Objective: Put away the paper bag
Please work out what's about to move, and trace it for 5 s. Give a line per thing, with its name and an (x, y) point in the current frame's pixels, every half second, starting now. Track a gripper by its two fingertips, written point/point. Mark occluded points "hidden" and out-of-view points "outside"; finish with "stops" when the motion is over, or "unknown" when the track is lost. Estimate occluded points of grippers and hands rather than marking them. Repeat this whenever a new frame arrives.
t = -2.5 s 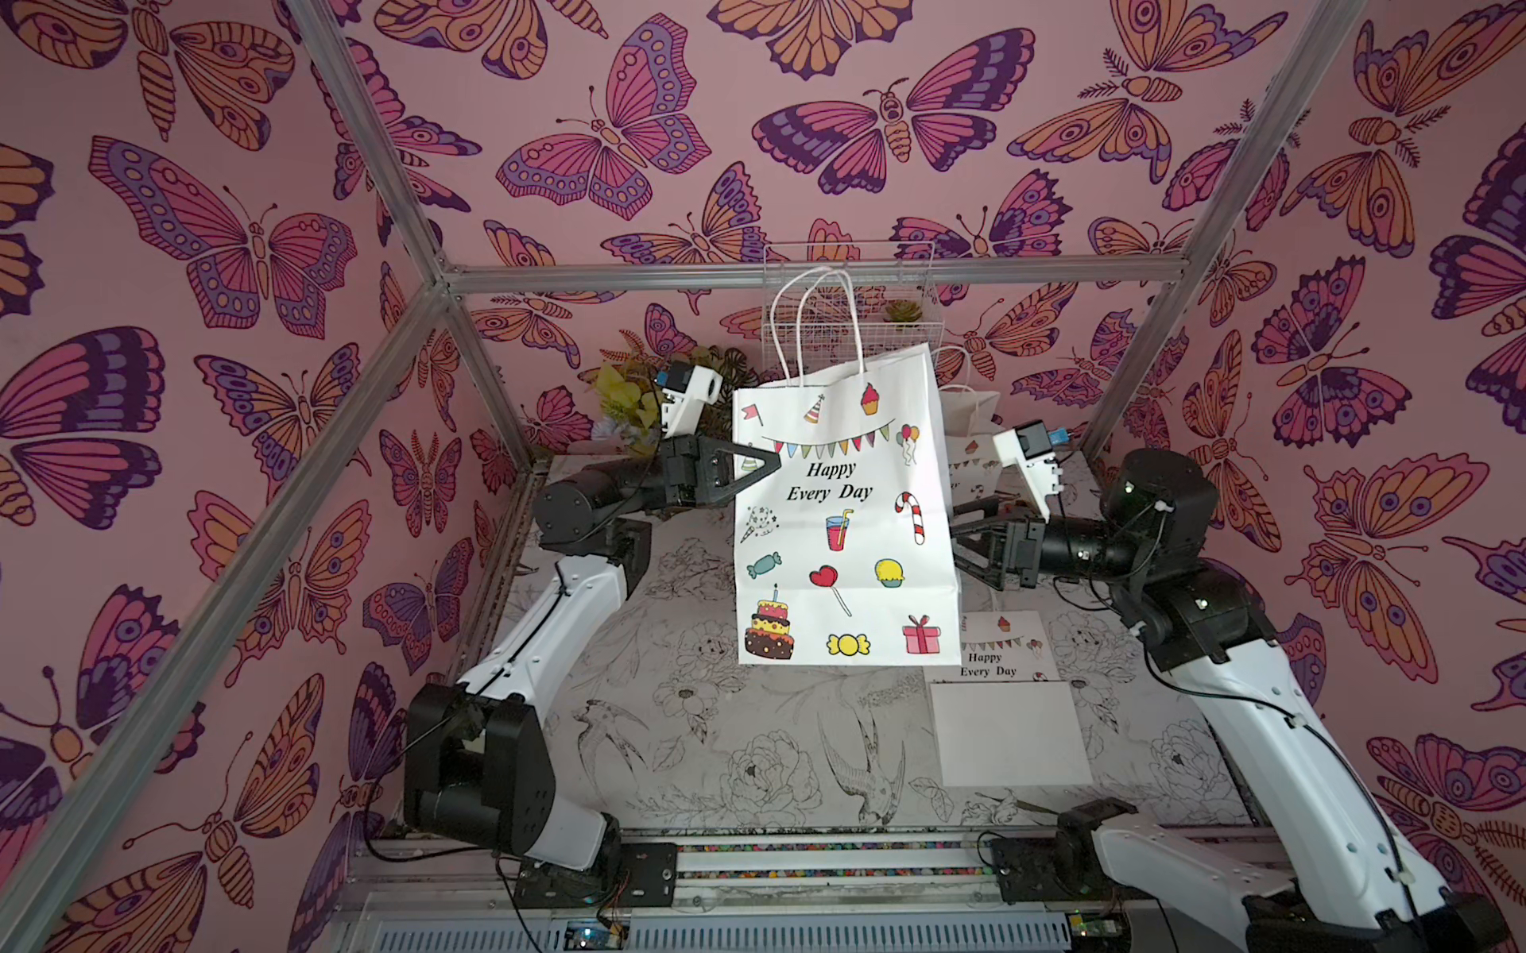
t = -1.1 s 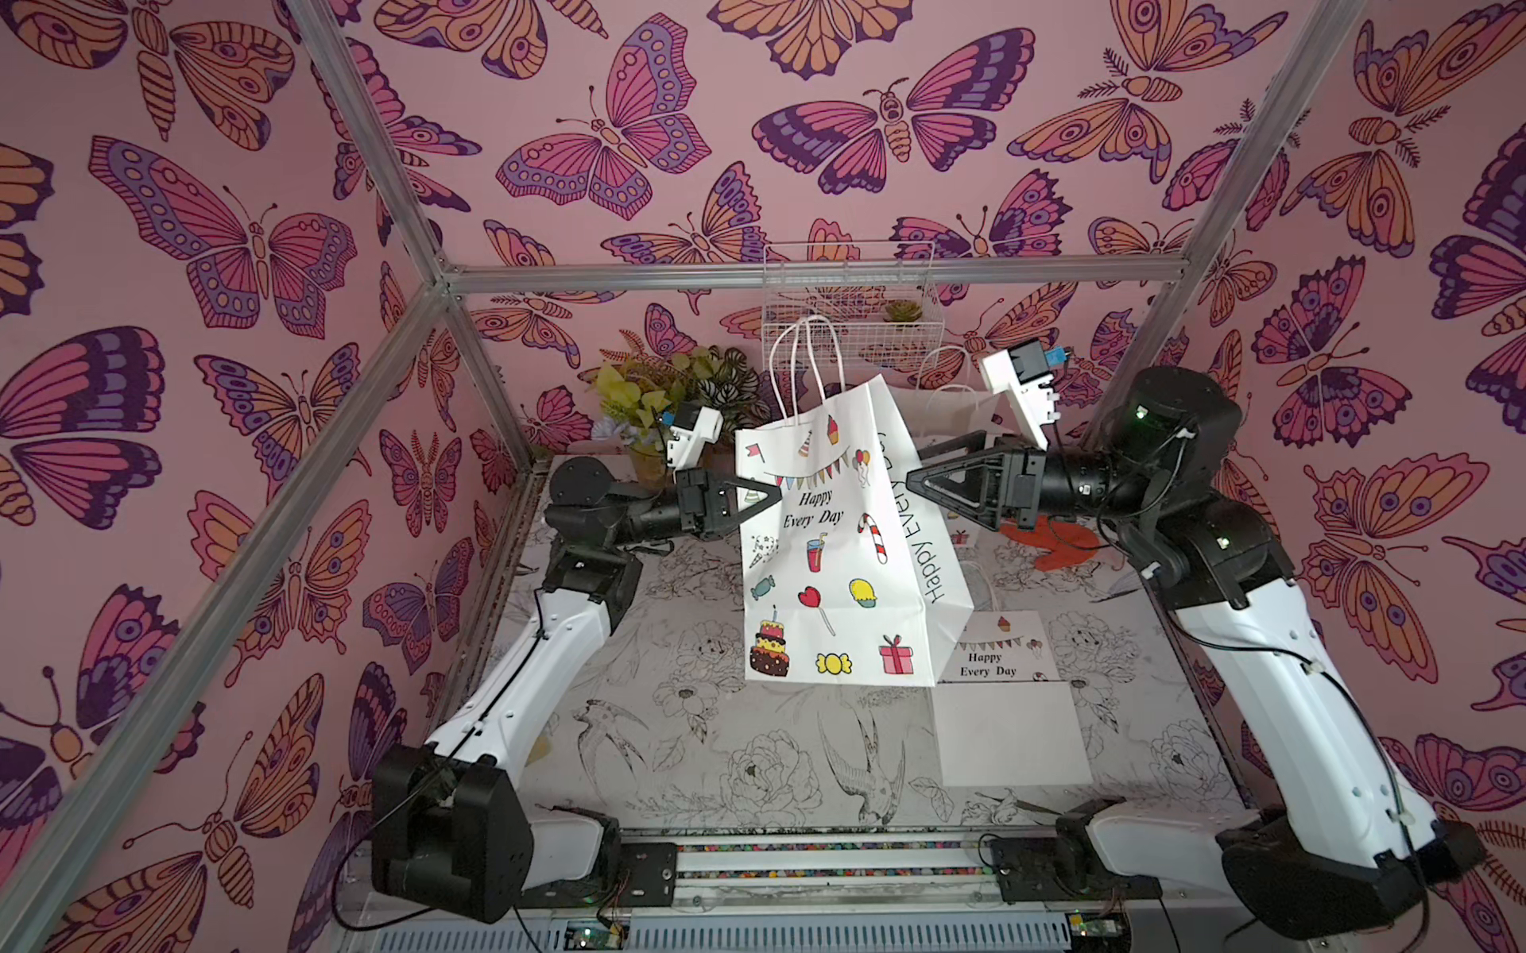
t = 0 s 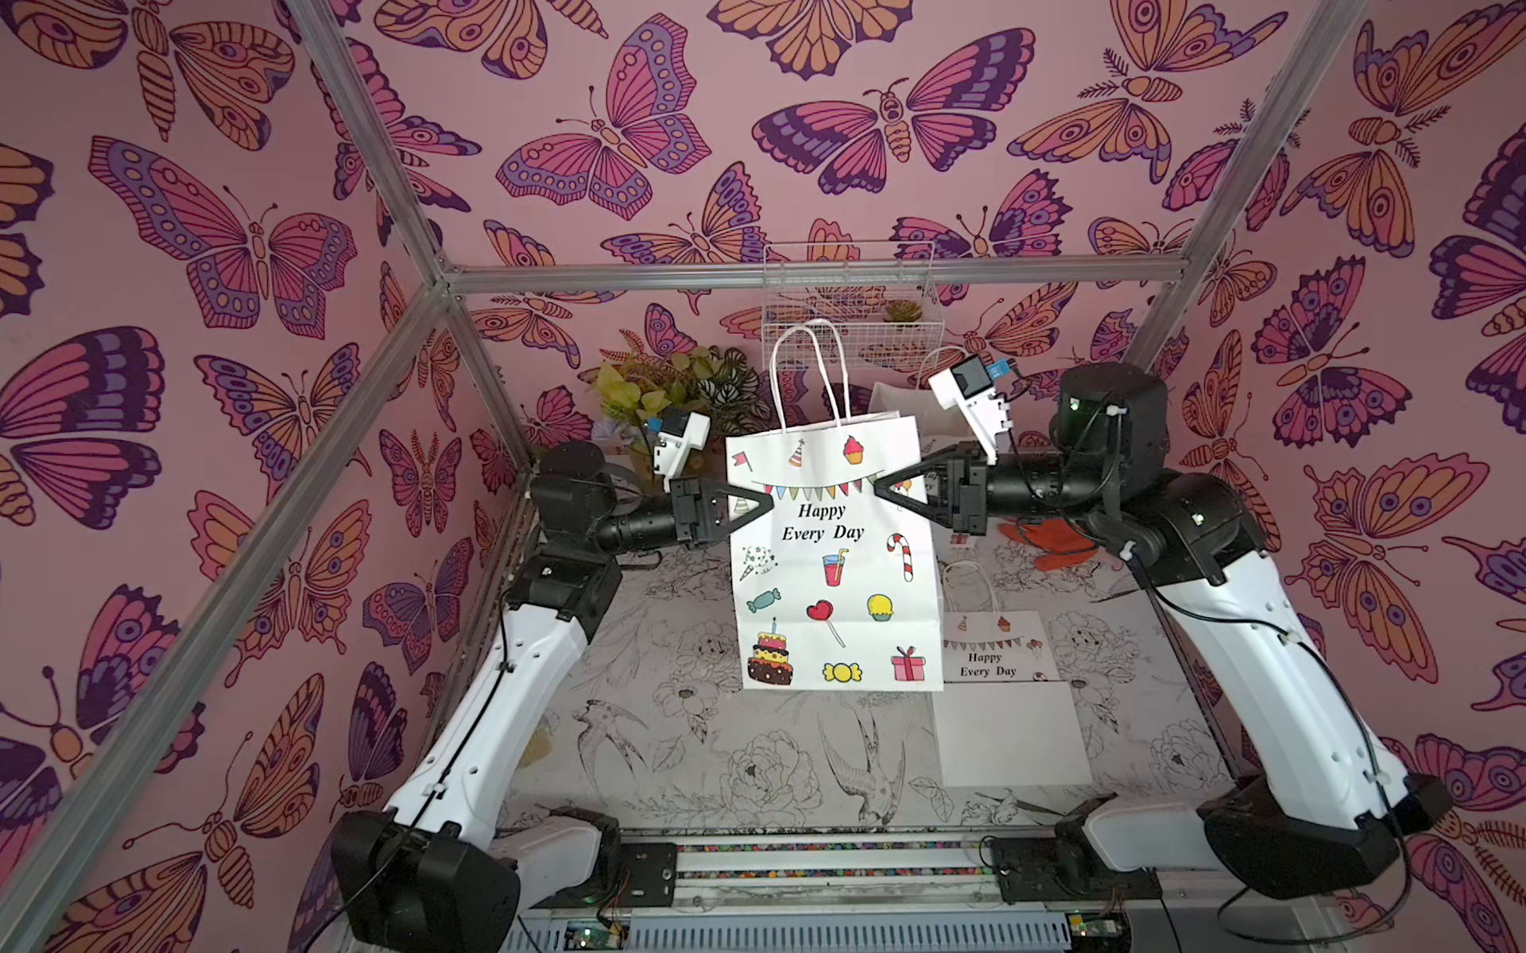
robot's left gripper: (772, 505)/(773, 503) (767, 490)/(767, 489) (763, 469)/(758, 472) (762, 472)/(761, 472) (766, 480)/(766, 480) (766, 476)/(765, 476) (768, 474)/(765, 475) (769, 471)/(761, 474) (768, 477)/(768, 477) (766, 481)/(766, 481) (765, 463)/(765, 463)
robot's right gripper: (872, 486)/(875, 482) (865, 490)/(866, 489) (877, 490)/(877, 489) (878, 490)/(878, 489) (885, 480)/(878, 465) (886, 468)/(869, 454) (866, 472)/(866, 472) (876, 457)/(876, 456) (878, 464)/(878, 464) (895, 508)/(879, 497) (899, 521)/(897, 520)

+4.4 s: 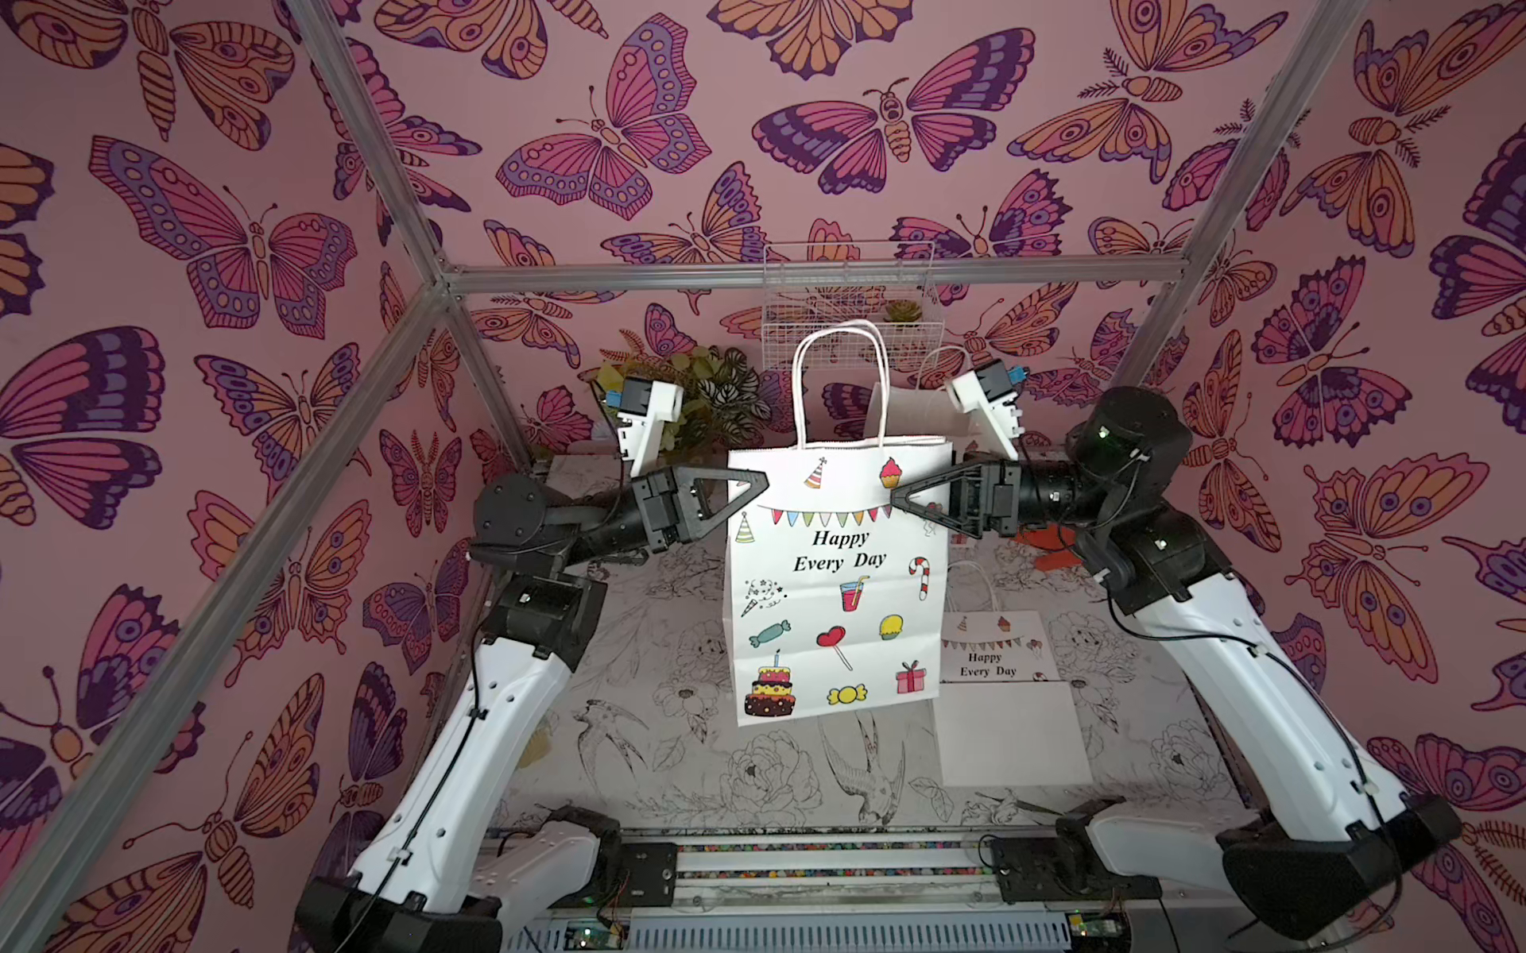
white printed paper gift bag: (839, 569) (854, 567) (854, 543) (861, 535) (864, 541) (863, 541) (868, 512) (861, 522) (865, 504) (870, 493) (873, 490)
robot's left gripper: (767, 481)/(766, 482) (766, 463)/(765, 463) (775, 473)/(760, 478) (778, 516)/(770, 526) (780, 539)/(780, 539) (782, 540)/(782, 540) (784, 526)/(784, 526) (781, 533)/(781, 538) (782, 562)/(780, 569) (792, 570)/(792, 570) (794, 571)/(793, 572)
robot's right gripper: (891, 497)/(879, 488) (902, 524)/(895, 519) (899, 497)/(898, 497) (898, 475)/(898, 475) (897, 485)/(896, 485) (915, 512)/(905, 506) (917, 558)/(913, 555) (911, 561)/(911, 560) (914, 546)/(914, 545) (920, 546)/(920, 546) (935, 510)/(930, 505)

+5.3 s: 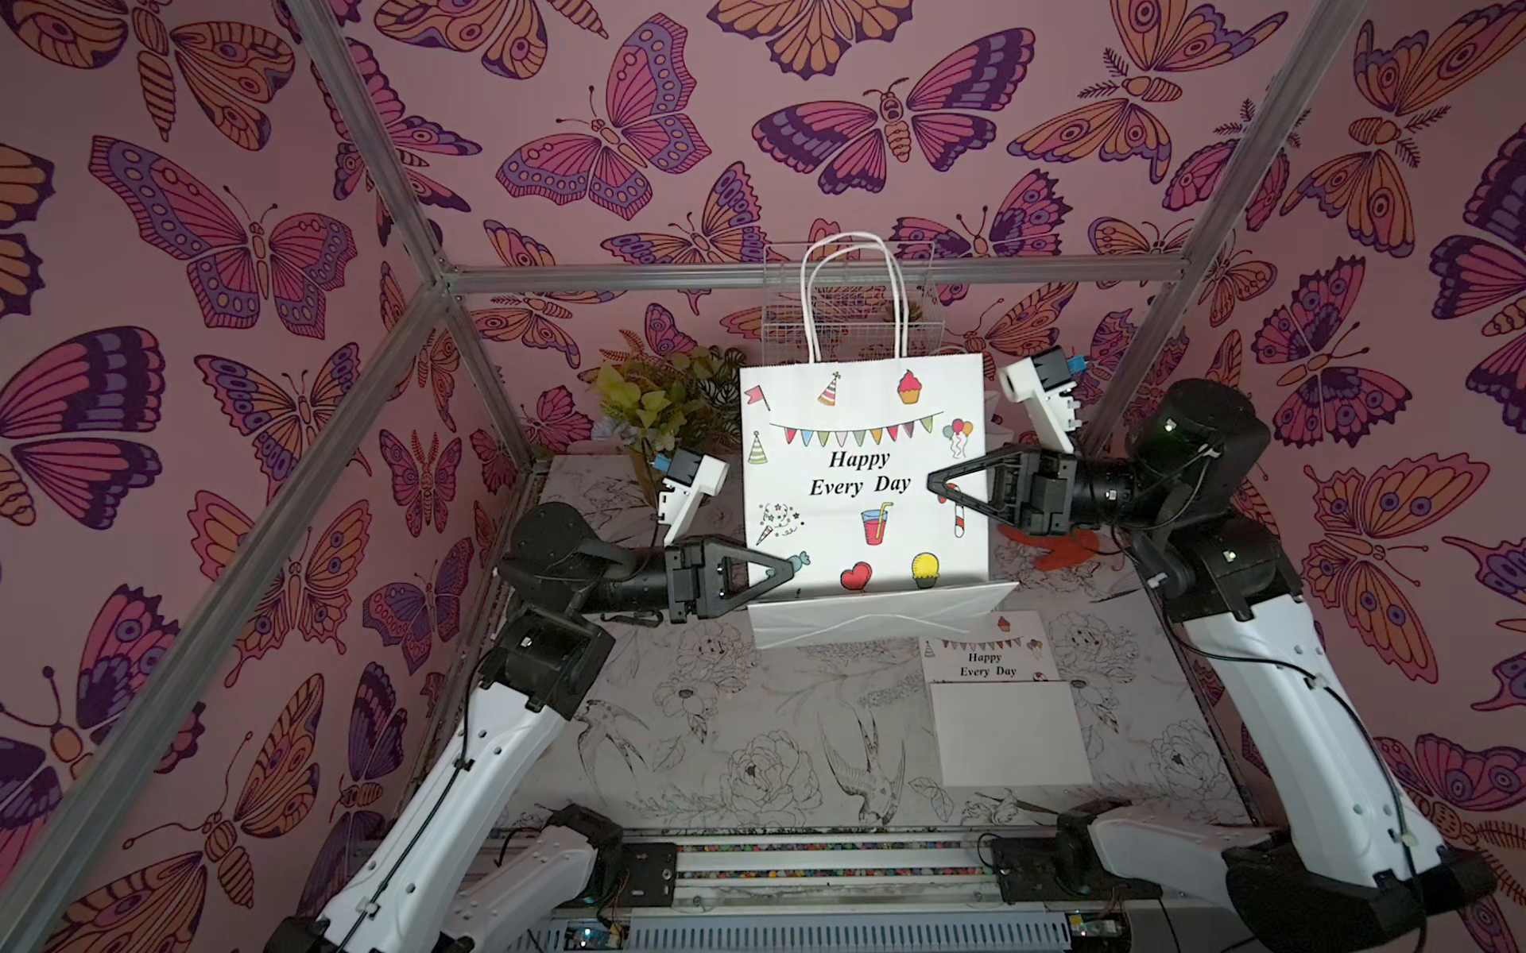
white printed paper gift bag: (873, 486) (877, 505) (877, 531) (877, 539) (877, 547) (873, 544) (873, 535) stops
robot's left gripper: (793, 568)/(792, 572) (793, 510)/(793, 511) (787, 475)/(787, 478) (779, 456)/(779, 456) (769, 443)/(769, 443) (770, 467)/(773, 471) (786, 507)/(786, 507) (816, 549)/(816, 554) (821, 554)/(821, 554) (816, 557)/(817, 558) (811, 562)/(811, 562)
robot's right gripper: (928, 481)/(928, 481) (932, 502)/(932, 502) (932, 526)/(931, 526) (936, 535)/(936, 534) (931, 544)/(931, 544) (929, 538)/(929, 538) (931, 531)/(930, 531) (934, 523)/(934, 523) (948, 477)/(941, 473) (945, 463)/(944, 463) (961, 430)/(960, 430)

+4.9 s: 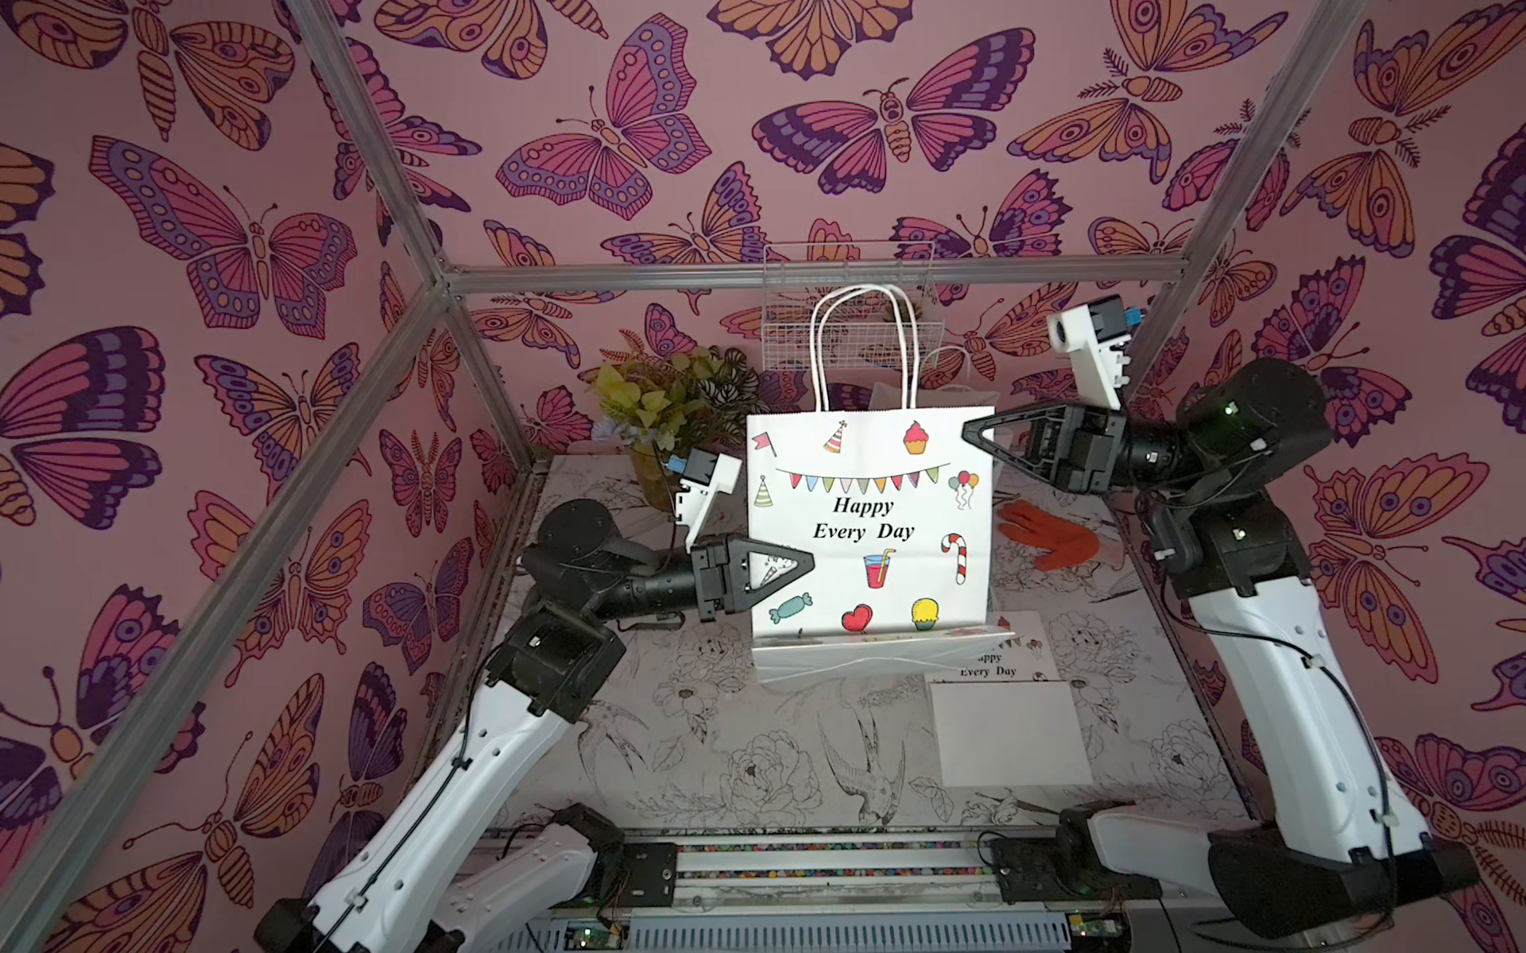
white printed paper gift bag: (875, 534) (856, 517) (854, 505) (854, 508) (854, 515) (851, 507) stops
robot's left gripper: (812, 562)/(812, 562) (801, 542)/(801, 542) (797, 524)/(797, 524) (796, 523)/(796, 523) (796, 517)/(792, 525) (792, 524)/(778, 544) (796, 548)/(794, 557) (789, 541)/(792, 545) (797, 527)/(801, 533) stops
robot's right gripper: (962, 431)/(962, 431) (962, 522)/(928, 506) (958, 597)/(915, 571) (917, 560)/(909, 553) (911, 553)/(911, 553) (911, 553)/(911, 553) (911, 551)/(911, 550) (906, 547)/(906, 546) (906, 544)/(906, 543) (907, 546)/(906, 544) (906, 519)/(904, 517)

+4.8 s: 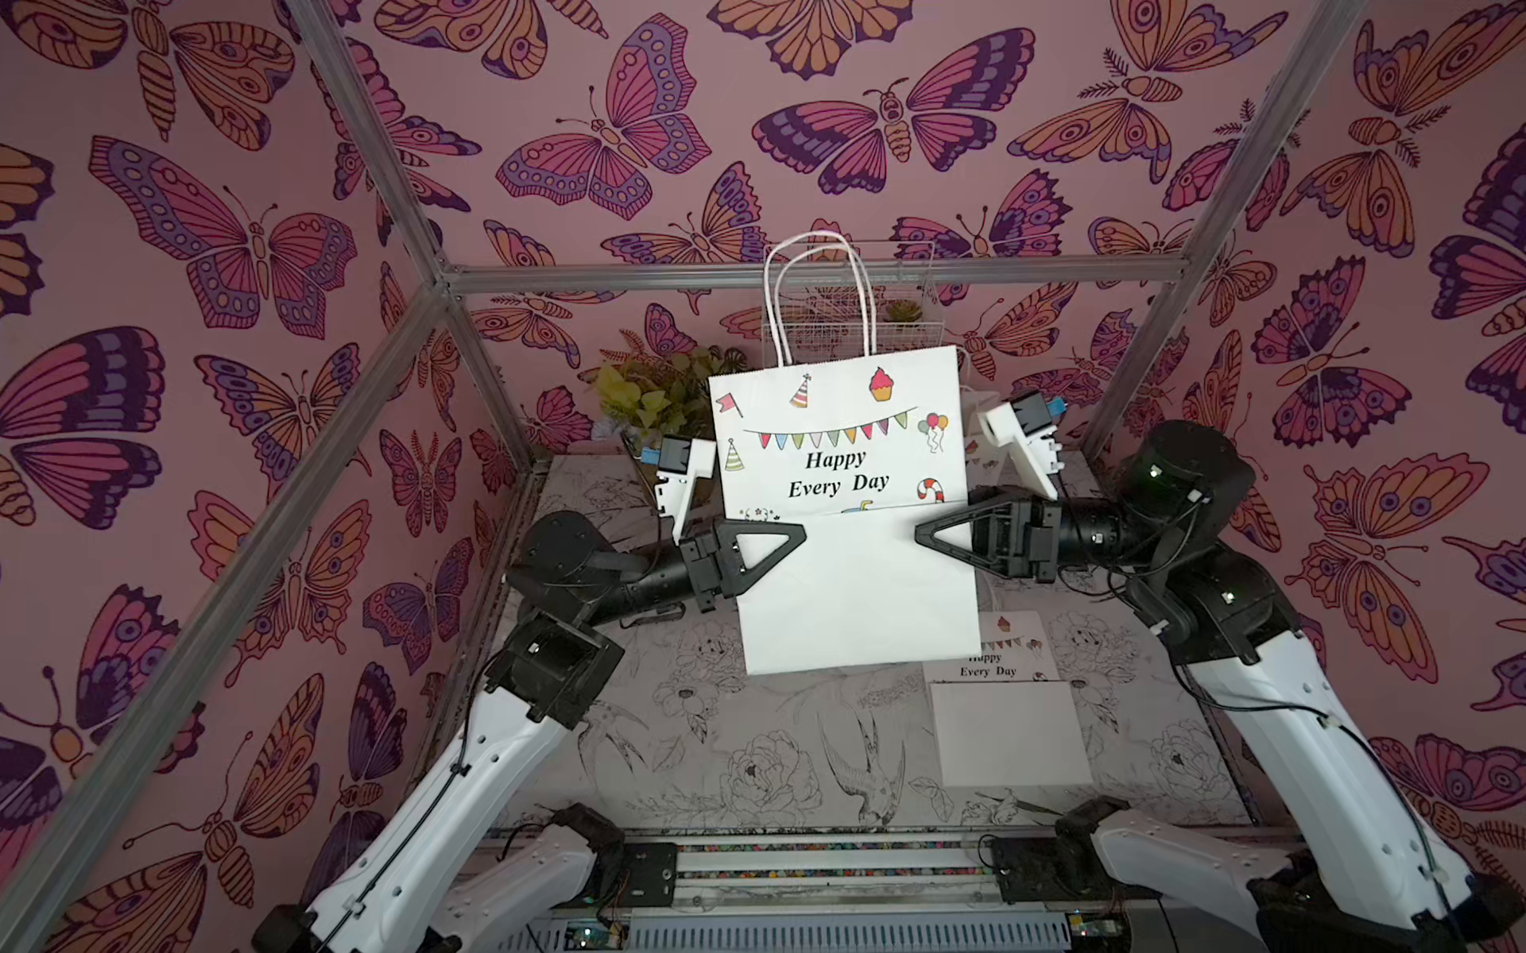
white printed paper gift bag: (846, 500) (846, 505) (852, 507) (852, 510) (853, 518) (856, 531) (861, 546) (861, 555) (866, 572) (868, 581) (868, 567)
robot's left gripper: (803, 533)/(804, 533) (800, 530)/(803, 536) (805, 527)/(806, 528) (809, 530)/(809, 531) (793, 532)/(803, 543) (780, 514)/(781, 514) (770, 495)/(781, 501) (770, 487)/(779, 491) (766, 482)/(768, 482) (757, 476)/(760, 477) (780, 487)/(798, 494)
robot's right gripper: (914, 533)/(907, 526) (904, 518)/(904, 518) (900, 518)/(900, 518) (894, 522)/(893, 519) (893, 525)/(892, 524) (899, 538)/(899, 537) (901, 550)/(901, 550) (903, 559)/(903, 559) (903, 571)/(903, 571) stops

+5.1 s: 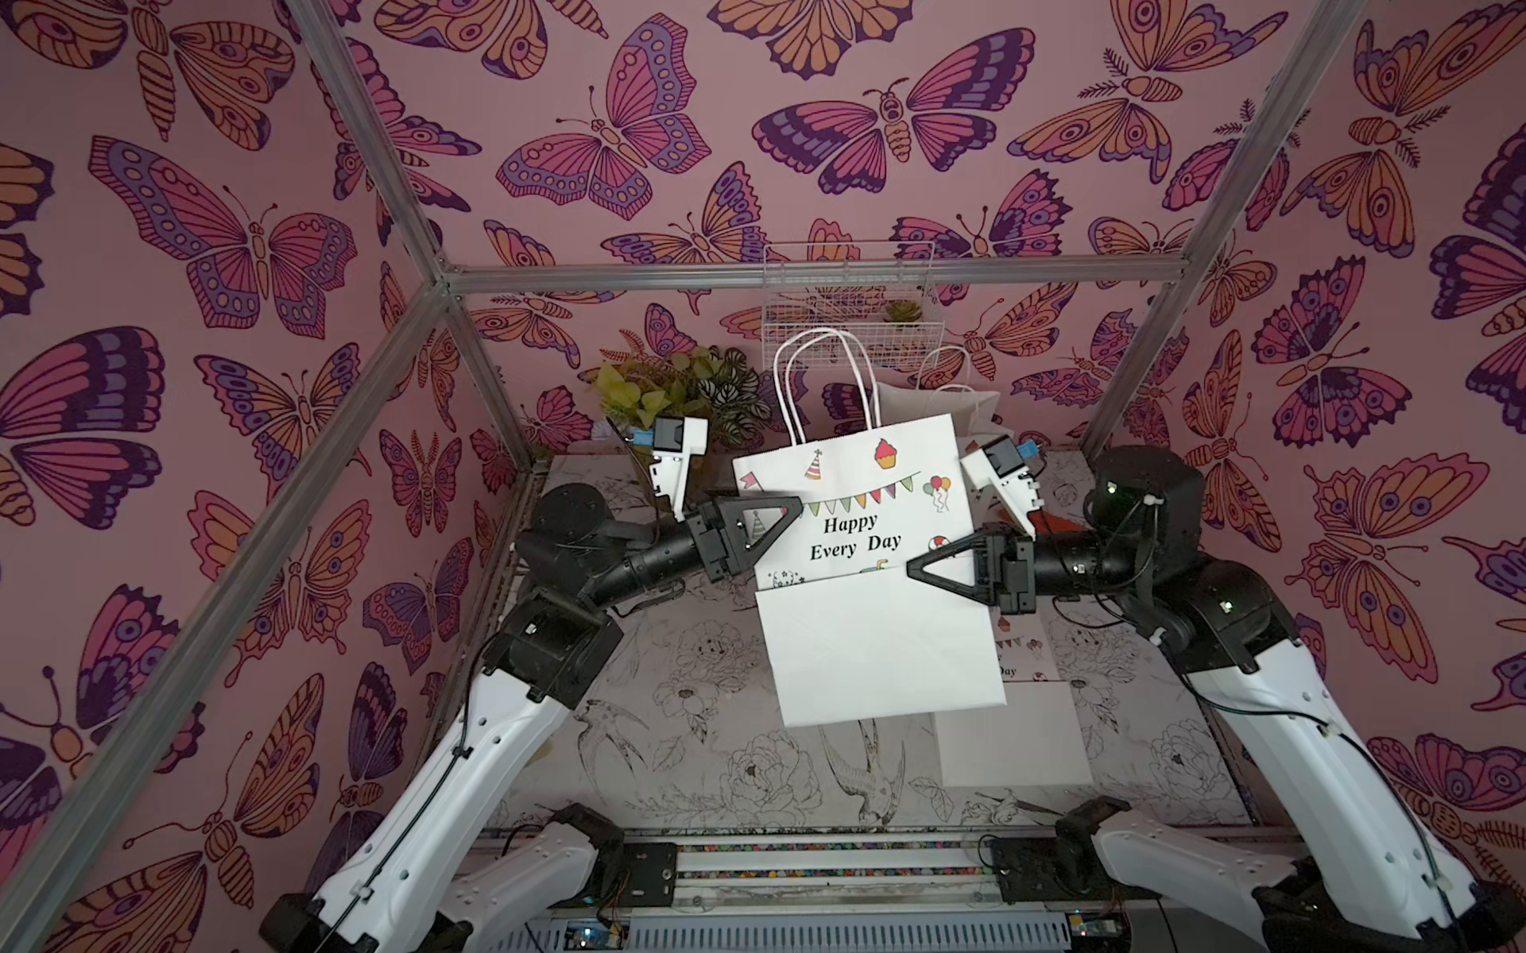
robot's left gripper: (785, 497)/(801, 506) (784, 532)/(791, 540) (801, 555)/(805, 560) (802, 556)/(802, 557) (800, 556)/(801, 556) (803, 546)/(806, 549) (807, 544)/(808, 544) (806, 548)/(807, 548) (809, 557)/(810, 557) stops
robot's right gripper: (906, 568)/(906, 568) (906, 551)/(906, 550) (908, 547)/(908, 547) (909, 552)/(908, 550) (924, 548)/(924, 548) (922, 546)/(922, 546) (925, 544)/(922, 541) (929, 539)/(926, 537) (936, 531)/(933, 528) (935, 512)/(934, 511) (946, 474)/(946, 474)

